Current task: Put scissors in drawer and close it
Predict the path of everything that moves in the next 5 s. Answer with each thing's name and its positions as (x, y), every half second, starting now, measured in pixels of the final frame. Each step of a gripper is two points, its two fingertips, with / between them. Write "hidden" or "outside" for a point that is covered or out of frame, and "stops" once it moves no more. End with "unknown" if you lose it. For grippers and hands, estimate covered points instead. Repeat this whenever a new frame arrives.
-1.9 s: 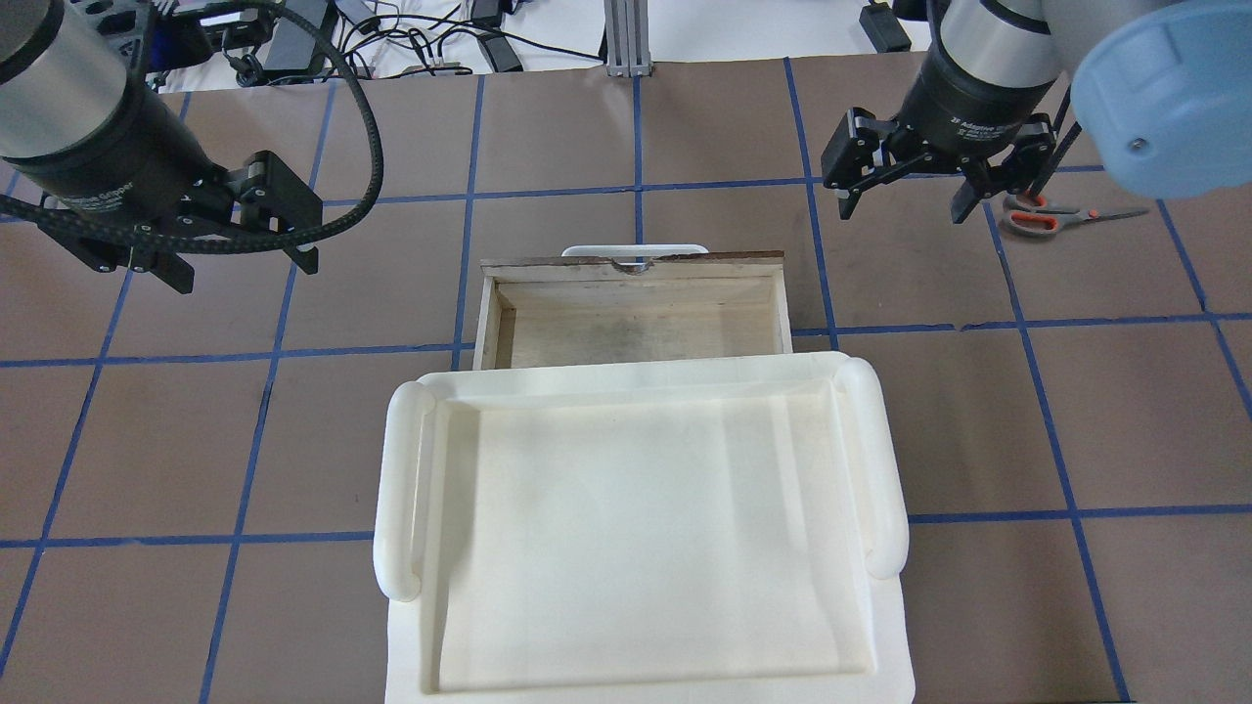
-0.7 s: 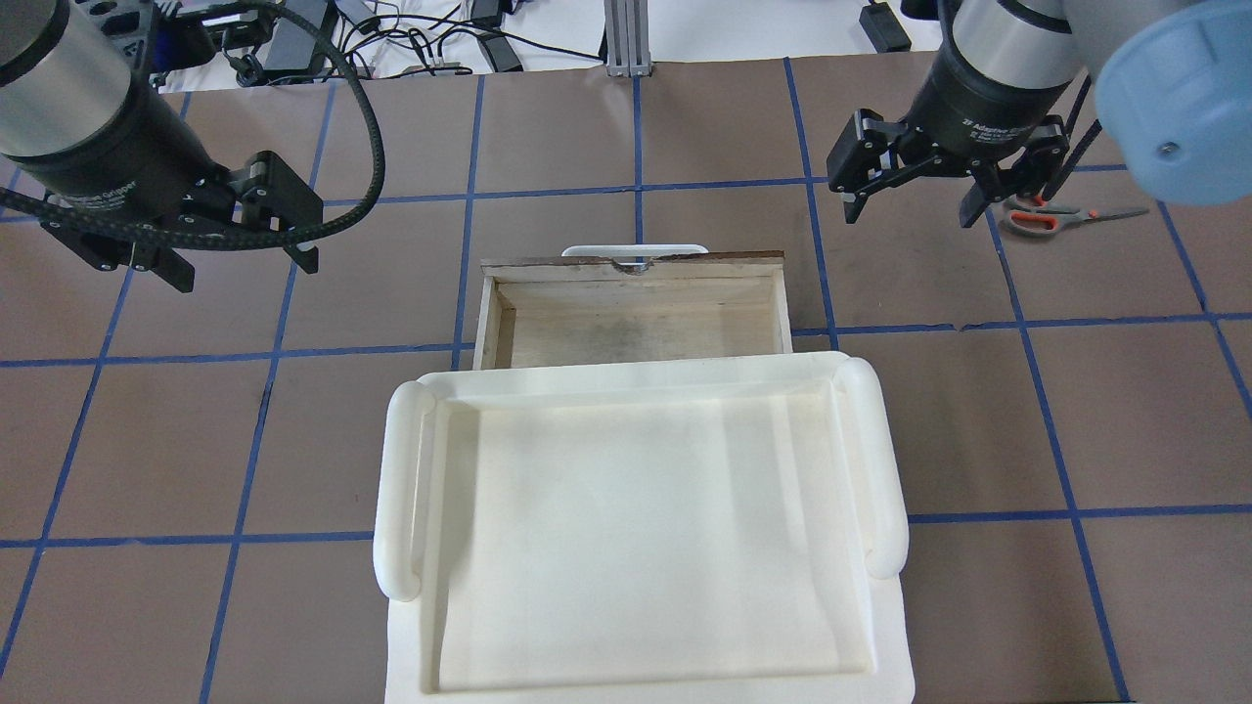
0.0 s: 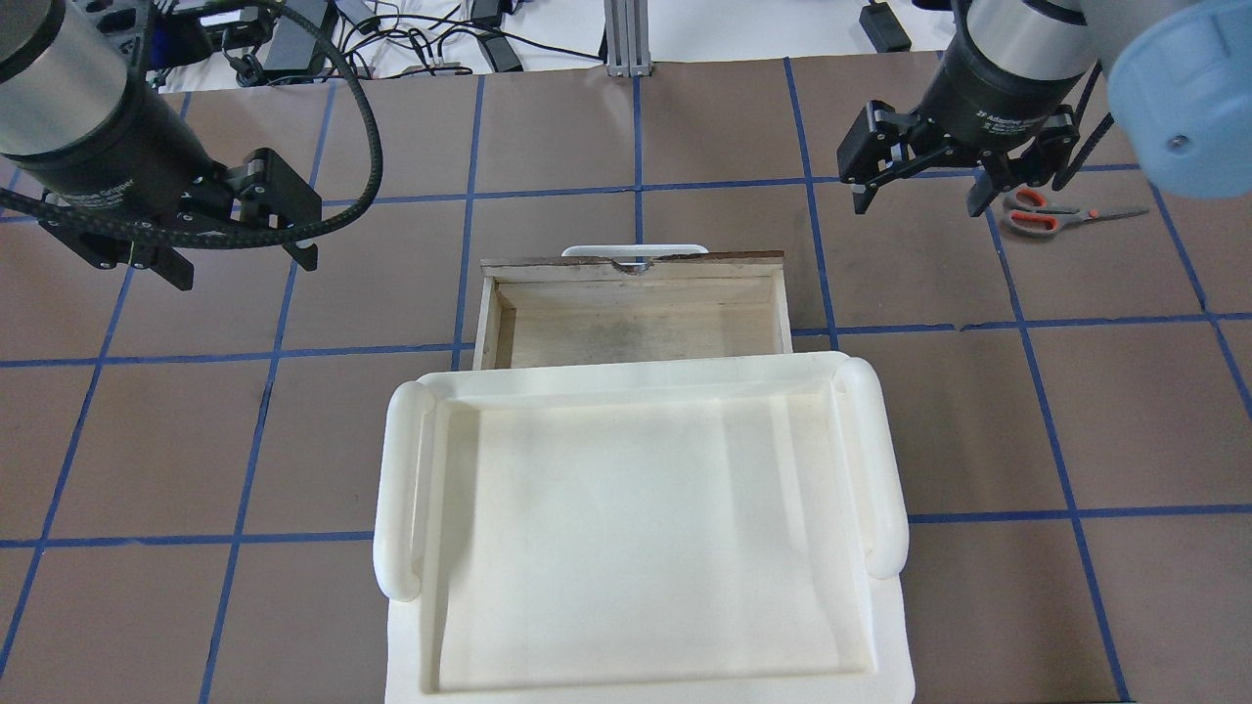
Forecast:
robot's right gripper: (863, 204)/(968, 207) (864, 202)/(968, 203) (880, 195)/(980, 189) (968, 185)/(1051, 156) (1044, 197)/(1092, 145) (1097, 209)/(1111, 146) (1132, 225)/(1133, 162) (1136, 214)/(1124, 155) (1118, 220)/(1102, 164) (1096, 231)/(1079, 178) (1089, 237)/(1072, 186)

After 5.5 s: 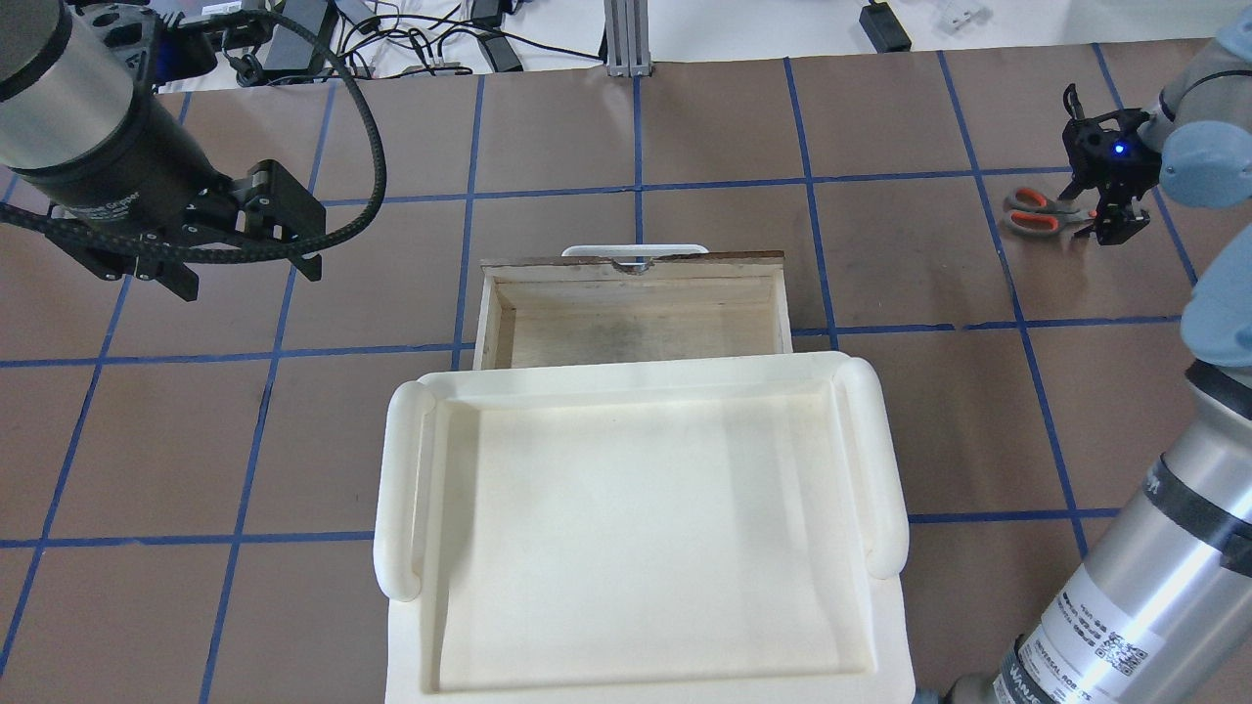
scissors with orange and grey handles: (1066, 213) (1066, 210) (1088, 187) (1047, 153) (922, 185) (794, 219) (687, 253) (650, 288) (644, 306) (639, 321) (635, 335)
robot's right gripper: (1085, 230)/(1073, 195) (1087, 215)/(1081, 197) (1112, 191)/(1105, 173) (1070, 155)/(1061, 137) (929, 149)/(918, 129) (785, 198)/(777, 177) (711, 266)/(704, 245) (671, 300)/(665, 278) (663, 320)/(661, 299) (668, 340)/(666, 319) (657, 354)/(656, 334)

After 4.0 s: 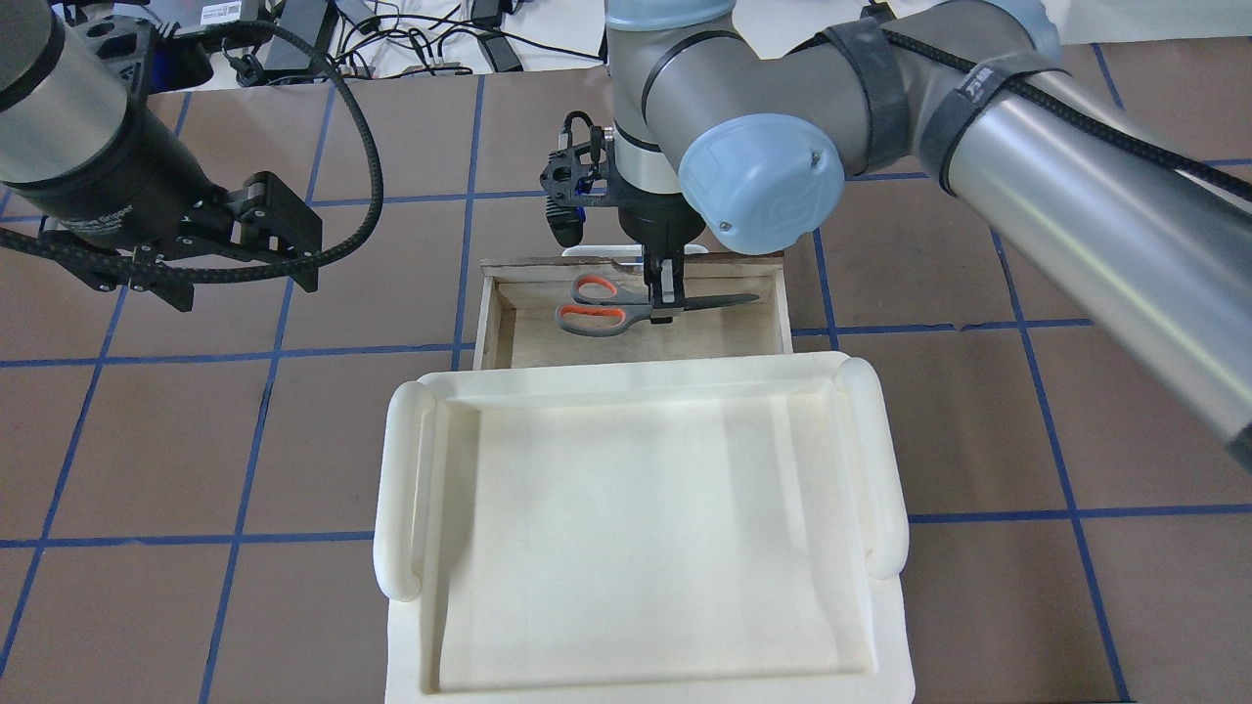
scissors with orange and grey handles: (644, 305) (639, 320) (635, 335) (632, 350) stops
robot's left gripper: (196, 303)/(310, 283) (194, 304)/(308, 285) (194, 307)/(309, 288) (193, 307)/(308, 288) (194, 309)/(309, 290) (183, 298)/(298, 285) (212, 233)/(322, 219) (333, 166)/(432, 158) (443, 162)/(530, 158) (495, 154)/(575, 149) (522, 176)/(597, 167)
robot's right gripper: (663, 320)/(661, 298) (667, 339)/(666, 318) (658, 354)/(656, 333) (648, 361)/(647, 340) (648, 358)/(648, 306) (695, 266)/(742, 204) (766, 184)/(851, 160) (803, 162)/(895, 148) (819, 153)/(913, 143) (824, 159)/(922, 157) (828, 177)/(929, 176)

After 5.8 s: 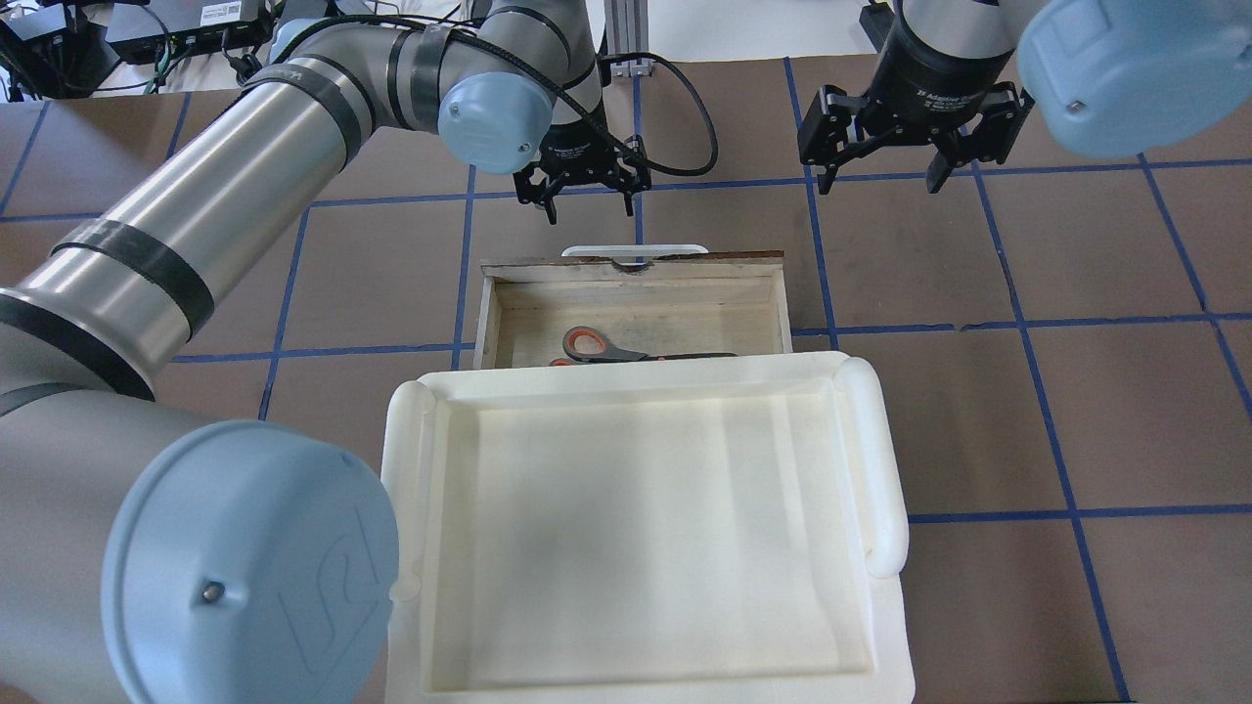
wooden drawer with white handle: (634, 325) (634, 325) (634, 325) (634, 325) (633, 329) (632, 335) (627, 349) (623, 363) (623, 379) (624, 400) (629, 422)
robot's left gripper: (556, 215)/(626, 206) (562, 235)/(632, 227) (567, 250)/(637, 241) (564, 257)/(636, 248) (562, 261)/(634, 252) (559, 268)/(632, 259) (551, 283)/(626, 275) (546, 296)/(621, 287) (539, 313)/(616, 305) (535, 332)/(613, 324) (539, 346)/(619, 340)

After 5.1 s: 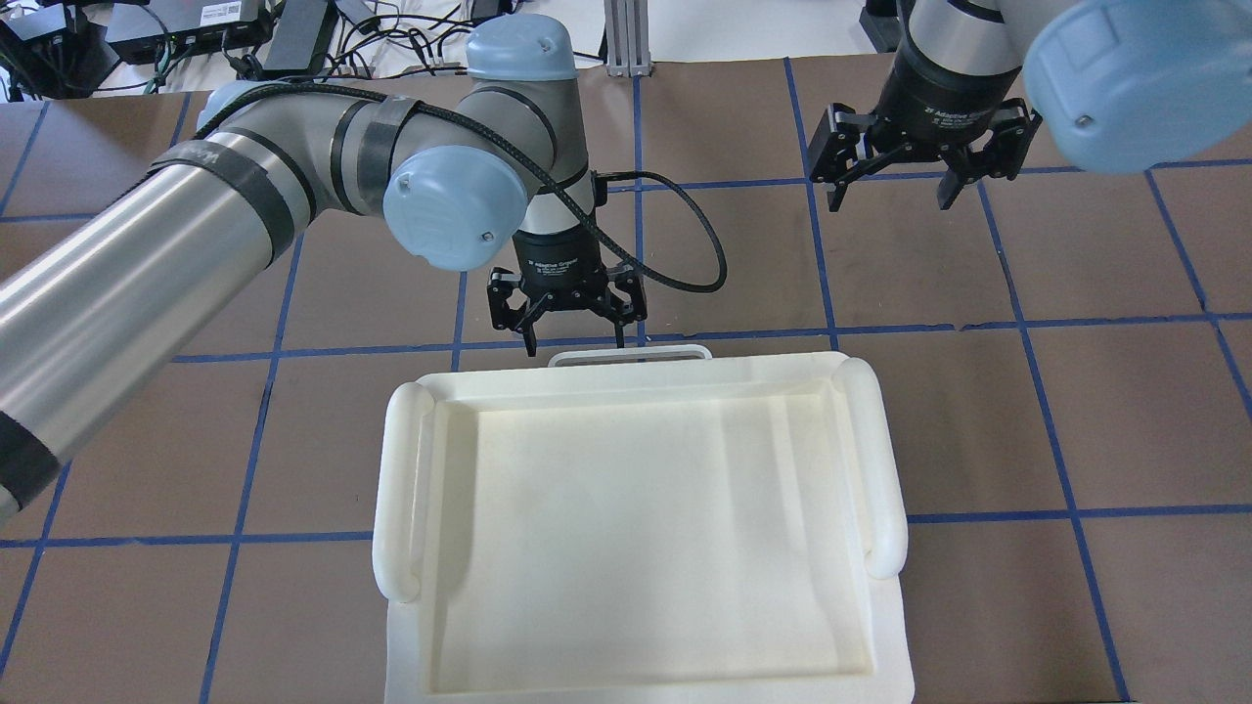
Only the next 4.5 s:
robot's left gripper: (538, 349)/(618, 343) (532, 368)/(615, 362) (533, 378)/(615, 373) (539, 390)/(621, 387) (528, 342)/(612, 336) (416, 265)/(507, 253) (325, 224)/(430, 210) (292, 203)/(399, 192) (283, 209)/(391, 200) (283, 214)/(391, 205)

